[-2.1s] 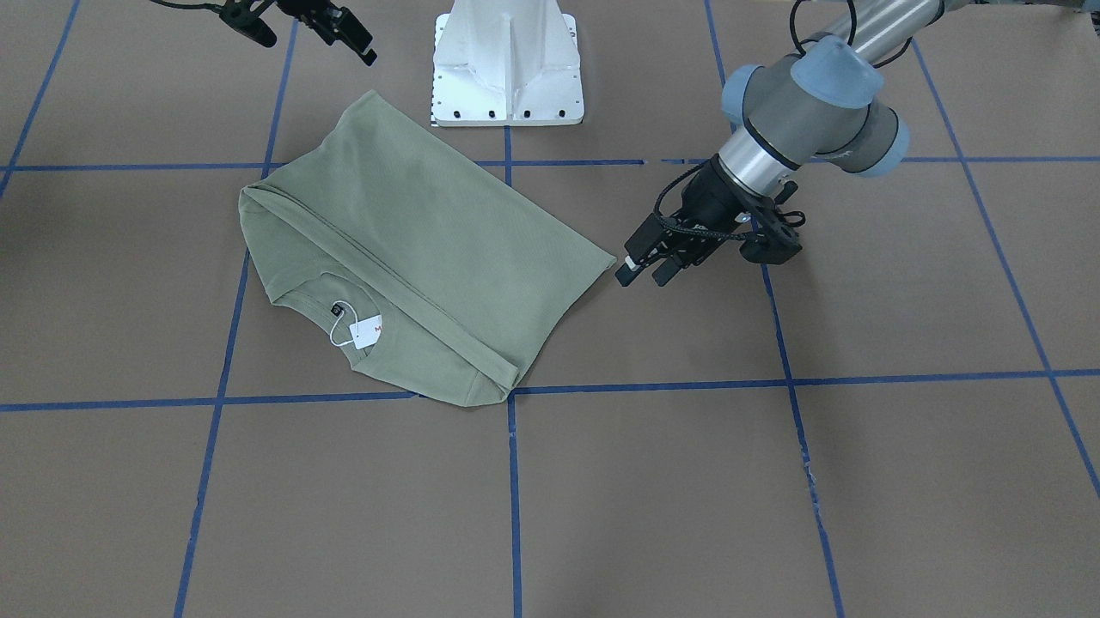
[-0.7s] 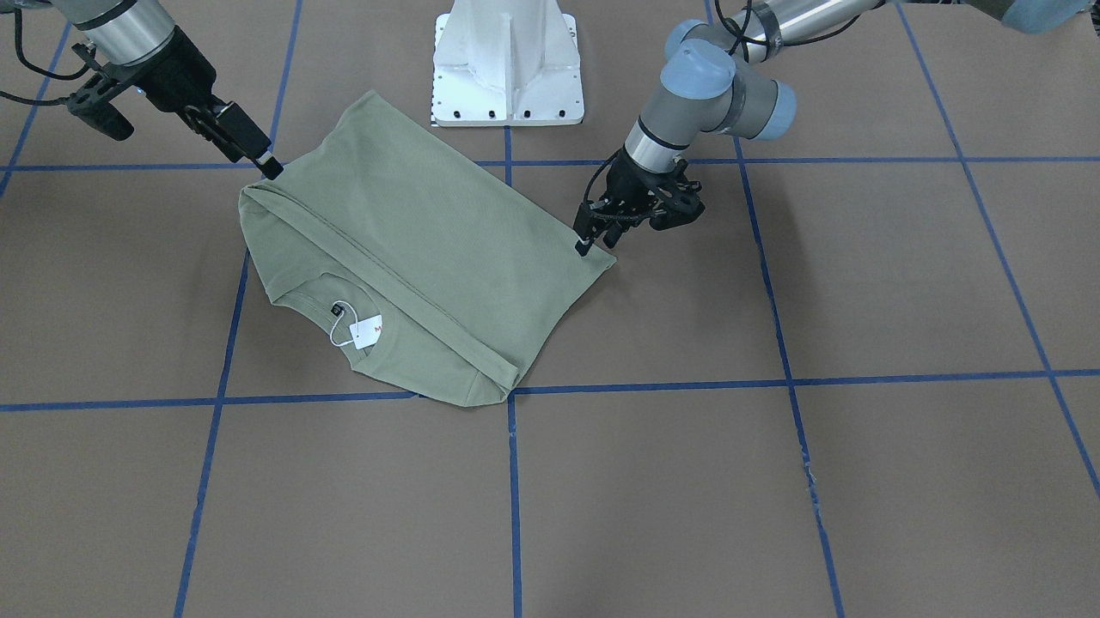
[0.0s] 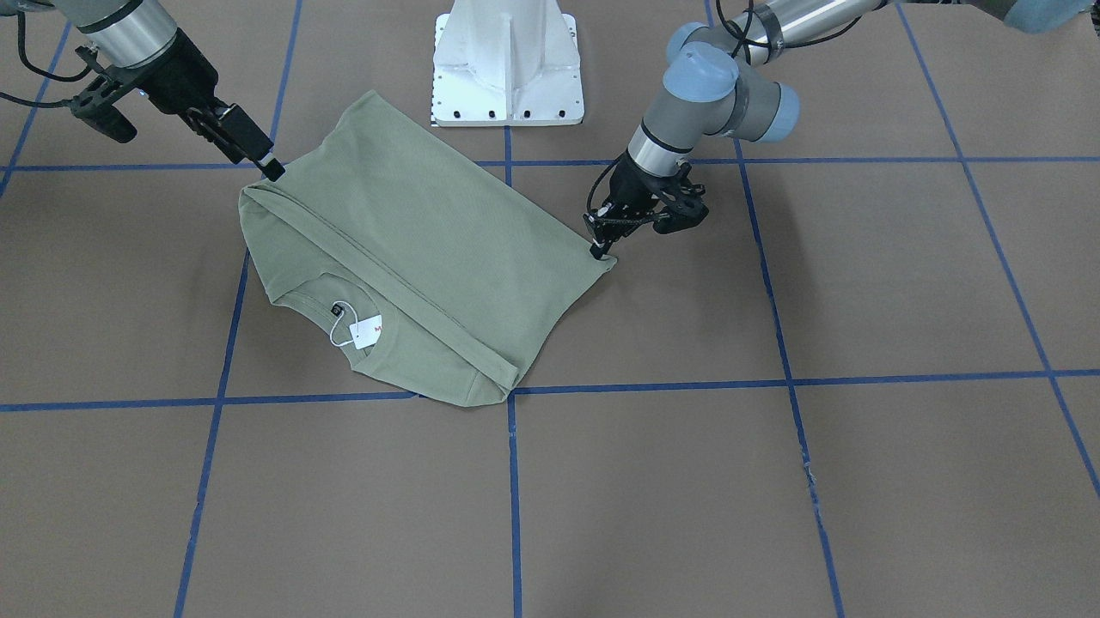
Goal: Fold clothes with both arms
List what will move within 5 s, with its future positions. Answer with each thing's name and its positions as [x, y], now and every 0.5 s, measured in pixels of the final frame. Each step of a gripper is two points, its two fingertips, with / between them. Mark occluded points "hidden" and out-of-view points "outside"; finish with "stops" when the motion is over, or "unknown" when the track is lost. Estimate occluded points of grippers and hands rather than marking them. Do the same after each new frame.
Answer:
green t-shirt: [418, 258] [461, 290] [496, 341] [531, 391] [533, 393] [533, 393] [533, 393] [533, 393] [532, 392] [530, 390] [526, 385]
robot's left gripper: [601, 264]/[600, 264] [643, 339]/[643, 339] [660, 480]/[659, 480] [695, 523]/[680, 525] [736, 402]/[692, 397] [762, 355]/[719, 348] [765, 353]/[723, 347] stops
robot's right gripper: [280, 179]/[244, 163] [280, 180]/[245, 164] [275, 185]/[241, 170] [286, 197]/[252, 181] [369, 233]/[329, 217] [464, 234]/[409, 231] [485, 230]/[438, 241] [481, 226]/[450, 239] [480, 223]/[455, 234] [454, 236]/[453, 236] [429, 217]/[427, 218]

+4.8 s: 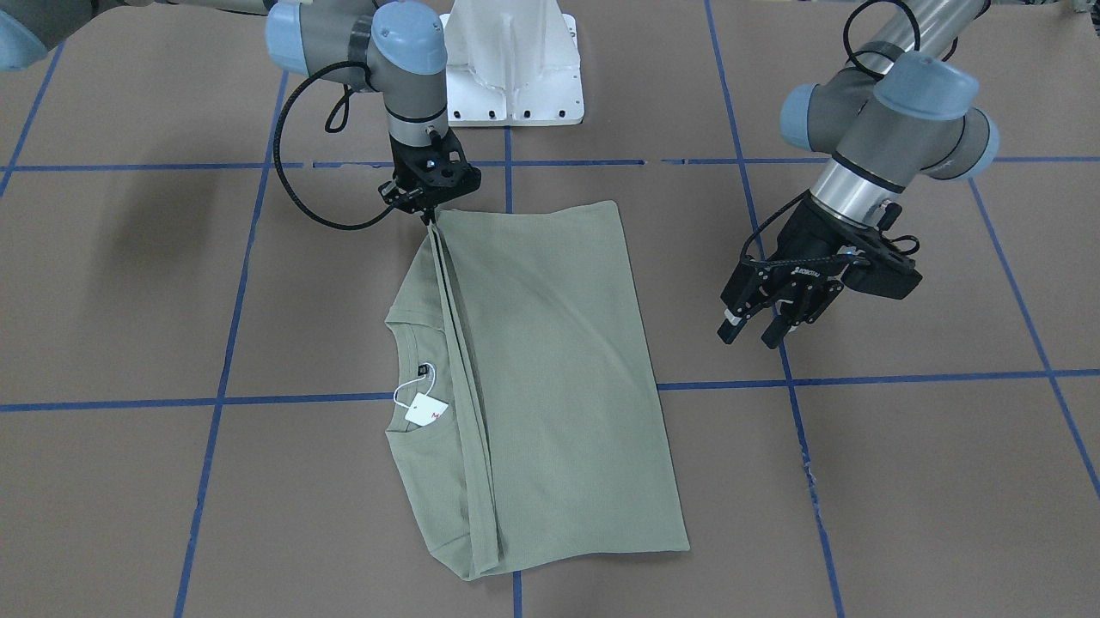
robot's left gripper: [765, 346]/[724, 340] [764, 345]/[723, 340] [764, 345]/[723, 340] [763, 344]/[723, 339] [763, 343]/[722, 338] [762, 341]/[722, 336] [759, 323]/[717, 317] stops
robot's right gripper: [429, 224]/[429, 224] [441, 209]/[417, 217] [447, 219]/[393, 236] [461, 254]/[406, 271] [454, 264]/[400, 281] [438, 271]/[383, 288] [389, 266]/[331, 284] [434, 307]/[374, 325] [466, 365]/[405, 381] [439, 415]/[376, 433] [393, 444]/[322, 465]

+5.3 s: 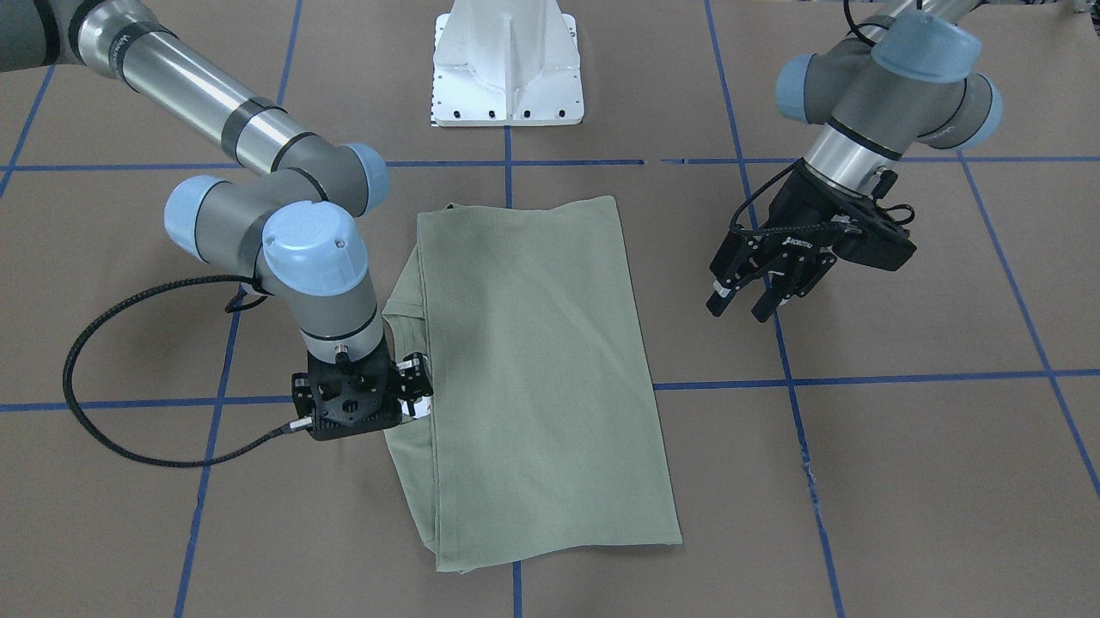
robot's right gripper: [409, 411]/[339, 424] [452, 324]/[392, 318] [454, 258]/[406, 243] [457, 243]/[415, 225] [461, 240]/[422, 224] [457, 232]/[416, 215] [463, 236]/[422, 219] [462, 241]/[423, 223] [456, 242]/[426, 228] [441, 237]/[436, 235] [438, 231]/[436, 230]

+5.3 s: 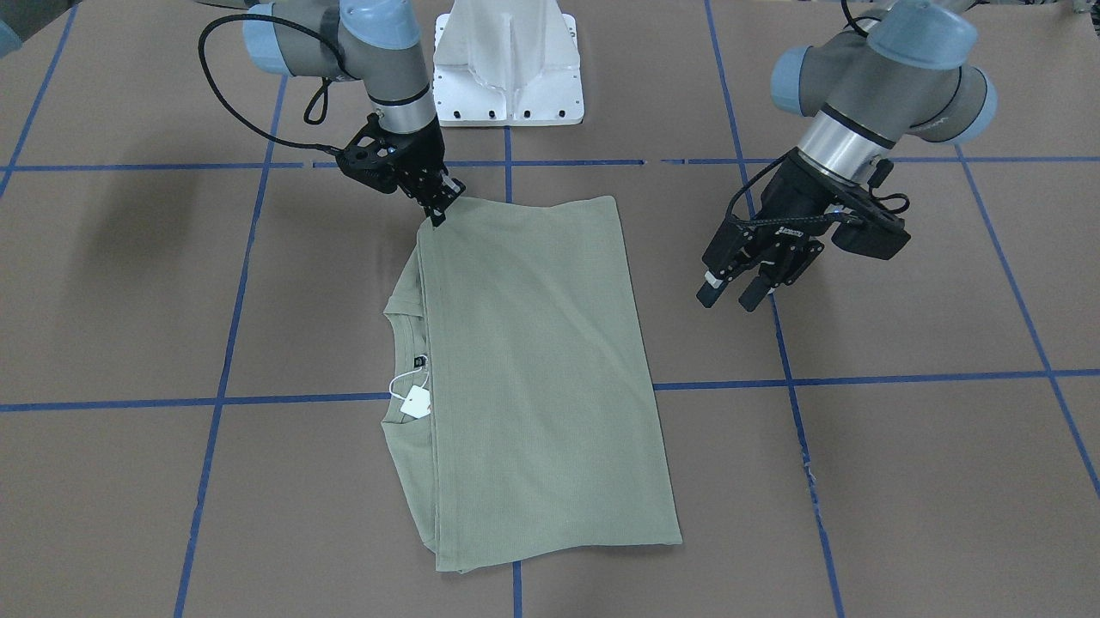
green t-shirt: [524, 379] [524, 379] [524, 378] [524, 378] [524, 378] [524, 378] [523, 376] [521, 374] [511, 317] [508, 296] [510, 307]
robot's left gripper: [743, 309]/[704, 304] [682, 275]/[648, 274] [621, 216]/[594, 222] [616, 199]/[590, 209] [615, 197]/[592, 206] [611, 196]/[593, 203] [605, 202]/[600, 204] [600, 196]/[600, 196] [599, 136]/[598, 136] [587, 95]/[586, 95] [606, 188]/[604, 188]
robot's right gripper: [438, 225]/[436, 224] [435, 222]/[433, 221] [432, 220]/[430, 219] [431, 220]/[429, 218] [432, 219]/[430, 217] [432, 218]/[430, 217] [432, 218]/[430, 217] [432, 216]/[430, 215] [428, 171]/[426, 170] [413, 143]/[411, 142] [418, 226]/[416, 225]

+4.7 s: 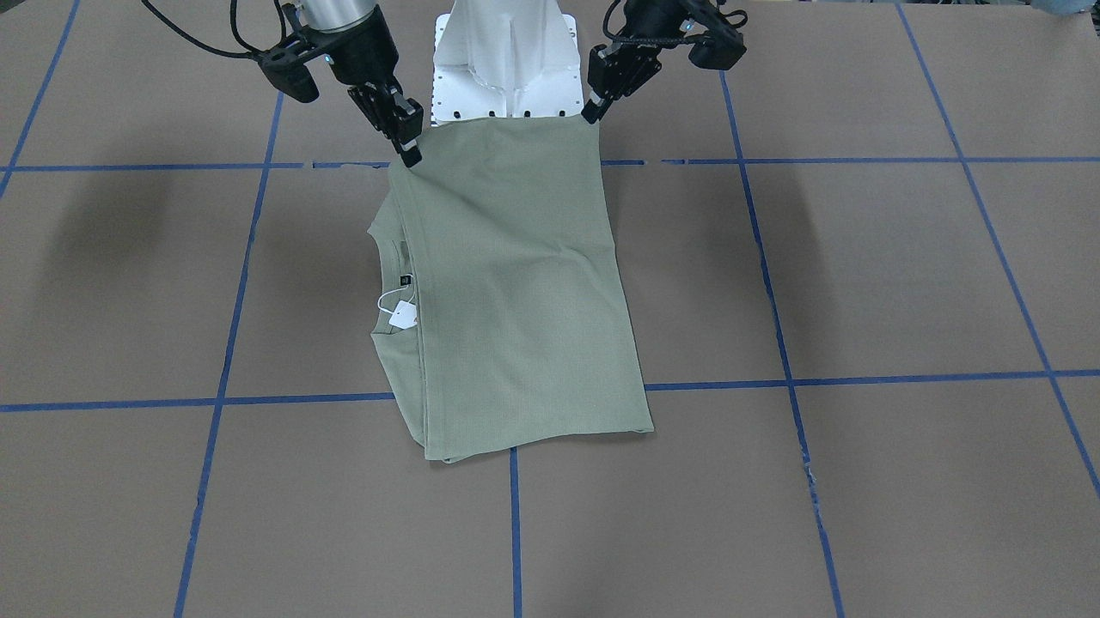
green t-shirt: [507, 288] [512, 319] [518, 350] [515, 362] stops
robot's left gripper: [588, 120]/[587, 121] [624, 232]/[623, 232] [643, 306]/[642, 306] [670, 408]/[667, 409] [769, 447]/[717, 453] [866, 413]/[804, 403] [1088, 360]/[1012, 336] outside outside outside outside
robot's right gripper: [414, 166]/[413, 165] [421, 267]/[419, 265] [436, 350]/[434, 349] [431, 419]/[421, 413] [307, 493]/[248, 480] [124, 504]/[49, 498] outside outside outside outside outside

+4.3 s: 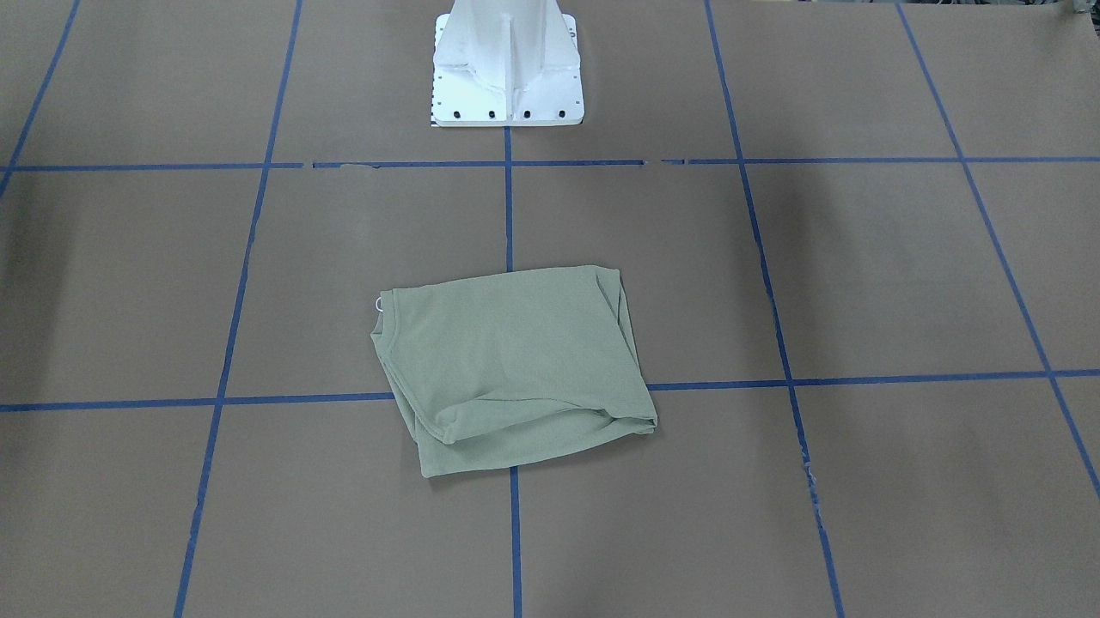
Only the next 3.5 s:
robot's left gripper: outside outside outside outside outside/[1095, 177] outside/[1096, 191] outside/[1098, 212] outside/[1098, 219]

